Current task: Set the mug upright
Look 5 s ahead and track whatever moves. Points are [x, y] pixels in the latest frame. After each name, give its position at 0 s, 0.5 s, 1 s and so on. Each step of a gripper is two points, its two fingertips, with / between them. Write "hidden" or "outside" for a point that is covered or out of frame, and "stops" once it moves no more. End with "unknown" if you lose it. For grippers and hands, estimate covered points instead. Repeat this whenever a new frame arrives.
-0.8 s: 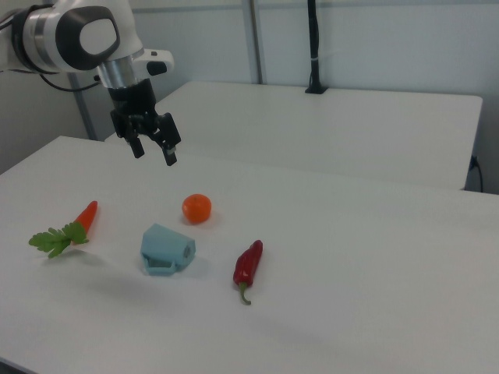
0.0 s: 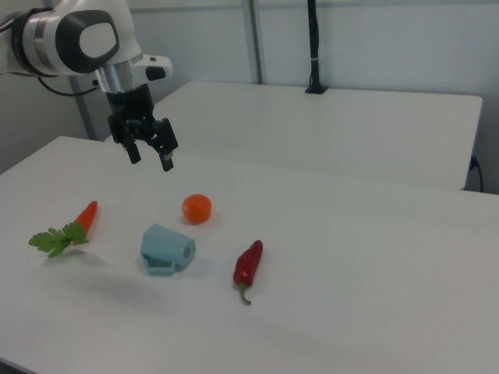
light blue mug: [167, 249] [167, 249] [167, 249] [169, 251] [171, 252] [170, 249] [167, 242] [157, 235] [139, 228] [141, 228] [144, 228]
gripper: [158, 171]/[128, 165] [147, 188]/[117, 188] [143, 208]/[117, 214] [144, 225]/[124, 235] [159, 240]/[149, 252] [160, 243]/[158, 246] [161, 238]/[160, 240] [147, 219]/[144, 220] [141, 222]/[137, 222] [148, 224]/[133, 223] [162, 197]/[131, 195]

